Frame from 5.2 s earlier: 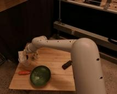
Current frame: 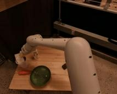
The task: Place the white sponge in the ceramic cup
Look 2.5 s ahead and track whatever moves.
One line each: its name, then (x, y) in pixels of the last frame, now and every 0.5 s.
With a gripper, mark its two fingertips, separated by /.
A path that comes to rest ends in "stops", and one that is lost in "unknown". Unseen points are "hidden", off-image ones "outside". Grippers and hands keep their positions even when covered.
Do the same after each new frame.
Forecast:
white sponge: (19, 59) (19, 59) (19, 59) (19, 59) (19, 59) (22, 59)
robot's right gripper: (22, 56)/(19, 58) (22, 57)/(19, 58) (22, 57)/(19, 58) (22, 57)/(19, 59) (26, 56)/(15, 60) (26, 55)/(15, 60)

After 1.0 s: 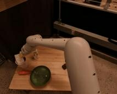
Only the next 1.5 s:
white sponge: (19, 59) (19, 59) (19, 59) (22, 59)
robot's right gripper: (22, 57)/(19, 58) (22, 57)/(19, 59) (26, 56)/(15, 60) (26, 55)/(15, 60)

